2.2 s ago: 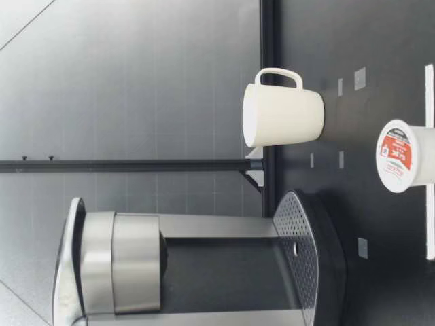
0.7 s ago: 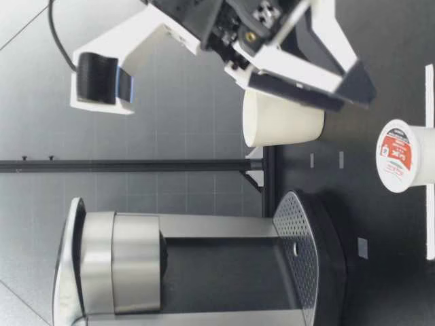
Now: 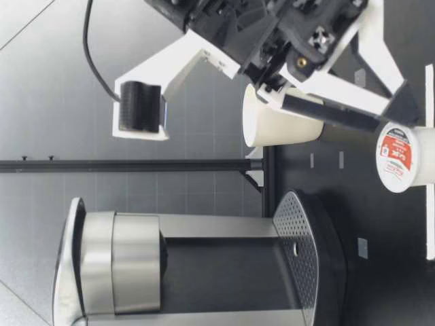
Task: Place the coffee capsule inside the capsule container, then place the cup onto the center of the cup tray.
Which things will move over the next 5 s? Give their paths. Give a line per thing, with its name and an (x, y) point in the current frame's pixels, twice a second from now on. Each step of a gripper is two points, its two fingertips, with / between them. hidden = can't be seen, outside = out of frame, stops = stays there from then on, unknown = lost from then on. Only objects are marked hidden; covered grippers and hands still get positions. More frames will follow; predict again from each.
white coffee capsule: (409, 156) (409, 156) (409, 157) (356, 155) (222, 147) (267, 130) (294, 115) (296, 114) (296, 114) (296, 115) (249, 126)
silver coffee machine lid: (84, 265) (84, 265) (84, 265) (84, 265) (84, 265) (84, 265) (84, 265) (84, 265) (80, 265) (69, 265) (58, 268)
right gripper: (417, 122)/(375, 127) (429, 144)/(389, 149) (430, 158)/(394, 163) (365, 155)/(340, 159) (205, 138)/(194, 138) (257, 122)/(239, 125) (286, 105)/(260, 113) (290, 104)/(263, 112) (289, 104)/(263, 112) (288, 104)/(263, 113) (238, 115)/(220, 120)
left gripper: outside outside outside outside (125, 299)/(120, 296) (142, 285)/(133, 283) (90, 243)/(83, 242) (88, 243)/(80, 243) (75, 244)/(68, 244) (48, 246)/(41, 246) (25, 253)/(19, 253)

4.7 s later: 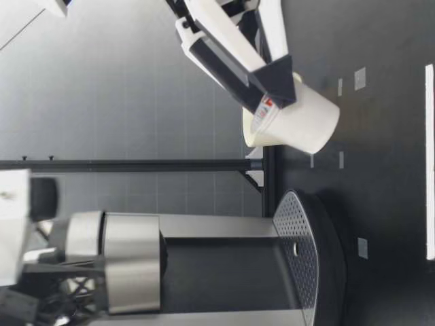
white coffee capsule: (296, 115) (219, 134) (135, 154) (64, 161) (19, 165) (32, 203) (48, 217) (66, 226) (84, 234) (86, 234) (88, 234)
silver coffee machine lid: (64, 266) (55, 269) (42, 272) (35, 273) stops
right gripper: (288, 105)/(262, 113) (205, 123)/(191, 125) (113, 143)/(116, 140) (43, 156)/(55, 150) (3, 169)/(15, 161) (16, 209)/(24, 201) (32, 223)/(38, 213) (49, 231)/(54, 219) (65, 240)/(70, 225) (40, 205)/(45, 194) (15, 170)/(21, 163)
left gripper: (37, 247)/(30, 247) (17, 258)/(11, 258) outside outside outside outside outside outside outside outside outside

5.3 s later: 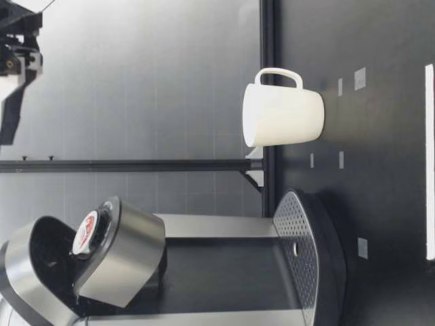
silver coffee machine lid: (33, 274) (46, 271) (66, 266) (73, 266) (84, 265) stops
right gripper: (0, 149)/(6, 144) (0, 132)/(1, 129) (0, 112)/(0, 111) (0, 104)/(0, 104) (0, 98)/(5, 96) (34, 94)/(40, 90) (109, 78)/(106, 77) (170, 77)/(164, 80) (230, 76)/(222, 83) (262, 76)/(252, 84) (276, 78)/(264, 84)
left gripper: outside outside (7, 295)/(2, 295) (28, 256)/(24, 255) (50, 244)/(45, 242) outside (16, 266)/(13, 264) outside outside outside outside

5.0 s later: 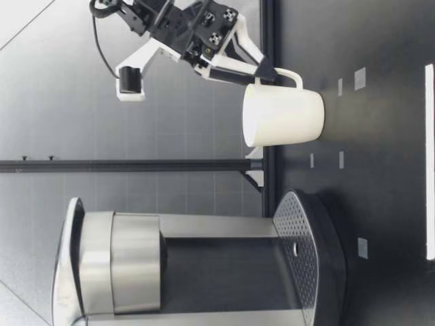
white mug: (282, 112) (282, 112) (266, 125) (249, 167) (247, 205) (251, 226) (256, 236) (256, 240) (260, 240) stops
right gripper: (275, 78)/(264, 84) (282, 81)/(273, 83) (264, 93)/(261, 94) (247, 135)/(248, 136) (247, 173)/(253, 175) (250, 195)/(259, 197) (254, 205)/(257, 204) (253, 207)/(255, 206) (256, 196)/(253, 197) (249, 165)/(244, 166) (238, 120)/(234, 120)

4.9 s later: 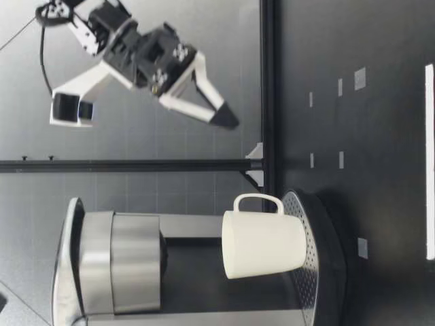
right gripper: (237, 126)/(232, 126) (246, 96)/(241, 97) (246, 92)/(242, 94) (248, 92)/(244, 94) (250, 93)/(245, 94) (249, 94)/(245, 95) (249, 94)/(245, 95) (250, 94)/(246, 95) (248, 94)/(244, 95) (227, 100)/(223, 100) (182, 105)/(179, 105)
left gripper: (4, 296)/(5, 300) (29, 270)/(30, 274) (51, 261)/(52, 265) (53, 259)/(54, 263) (47, 256)/(48, 260) (41, 249)/(42, 253) (51, 242)/(52, 246) (56, 238)/(58, 242) (38, 237)/(40, 242) (12, 237)/(14, 241) outside

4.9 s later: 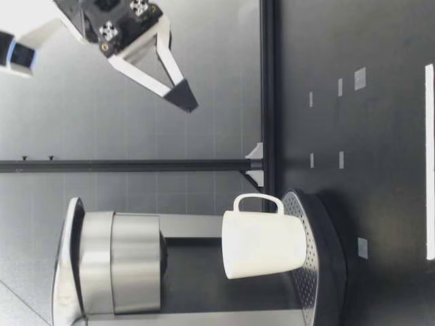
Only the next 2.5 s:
right gripper: (194, 109)/(191, 109) (132, 91)/(131, 90) (70, 74)/(71, 72) (37, 64)/(40, 62) (23, 61)/(26, 59) (10, 57)/(13, 55)
left gripper: outside outside (0, 278)/(1, 283) (2, 276)/(4, 279) (5, 271)/(9, 273) (8, 266)/(14, 266)

